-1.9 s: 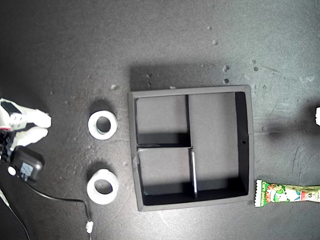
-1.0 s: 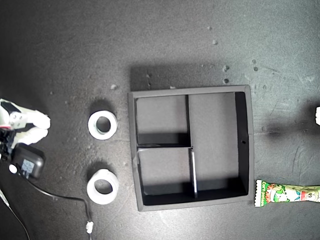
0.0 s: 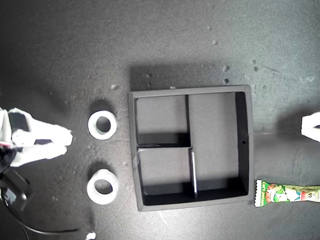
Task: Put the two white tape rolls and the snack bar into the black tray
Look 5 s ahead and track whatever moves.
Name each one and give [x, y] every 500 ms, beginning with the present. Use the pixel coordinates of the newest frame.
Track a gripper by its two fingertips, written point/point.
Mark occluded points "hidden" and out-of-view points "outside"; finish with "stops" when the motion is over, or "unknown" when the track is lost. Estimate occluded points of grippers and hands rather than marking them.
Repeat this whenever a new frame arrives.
small white tape roll: [102, 125] [102, 125] [102, 125] [102, 125] [100, 124] [98, 124] [107, 122] [143, 155] [154, 167] [161, 176] [157, 177]
left gripper: [71, 139]/[66, 149] [84, 136]/[81, 145] [97, 133]/[96, 141] [106, 131]/[108, 137] [102, 128]/[105, 136] [97, 125]/[103, 134] [105, 124]/[103, 133] [142, 155]/[138, 163] [152, 165]/[148, 172] [153, 171]/[149, 178] [114, 166]/[114, 172]
right gripper: [302, 121]/[302, 131] [303, 104]/[301, 121] [304, 88]/[300, 111] [304, 76]/[300, 103] outside outside outside outside outside [302, 163]/[307, 205] [303, 180]/[305, 207]

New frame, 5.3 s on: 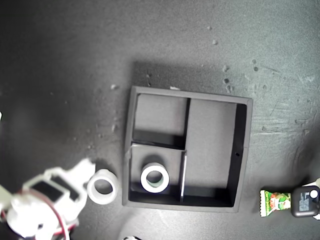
large white tape roll: [102, 187] [102, 187] [104, 189] [107, 196] [108, 197] [107, 192] [106, 188] [106, 188] [78, 175] [100, 158] [136, 140]
green snack bar: [309, 200] [316, 149] [308, 127] [287, 138] [271, 148] [264, 151] [265, 151] [262, 149] [236, 139] [226, 139] [221, 142]
left gripper: [90, 162]/[93, 169] [89, 174]/[92, 179] [104, 174]/[103, 184] [104, 197]/[104, 204] [104, 207]/[104, 212] [107, 201]/[107, 207] [106, 192]/[106, 202] [107, 185]/[106, 200] [80, 175]/[77, 186] [93, 151]/[90, 161] [118, 125]/[116, 134]
right gripper: [303, 190]/[304, 208] outside [307, 98]/[319, 114] [276, 131]/[281, 140] [252, 154]/[252, 159] [247, 158]/[246, 162] [247, 158]/[246, 162] [245, 155]/[244, 160] [220, 142]/[218, 148] [221, 126]/[221, 135] [231, 109]/[233, 122]

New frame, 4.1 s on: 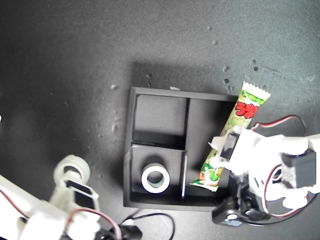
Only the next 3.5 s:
large white tape roll: [71, 172] [107, 154] [143, 136] [172, 121] stops
green snack bar: [230, 137] [225, 140] [220, 142] [217, 145] stops
left gripper: [73, 173]/[70, 183] [98, 146]/[96, 156] [123, 119]/[121, 129] [136, 100]/[135, 109] [103, 109]/[101, 118] [70, 118]/[68, 127] [50, 123]/[47, 132] [50, 124]/[47, 133]
right gripper: [214, 139]/[211, 145] [223, 123]/[223, 132] [233, 106]/[236, 119] [246, 94]/[250, 109] [268, 100]/[271, 112] [291, 106]/[292, 116] [308, 109]/[308, 117] [314, 106]/[315, 115]

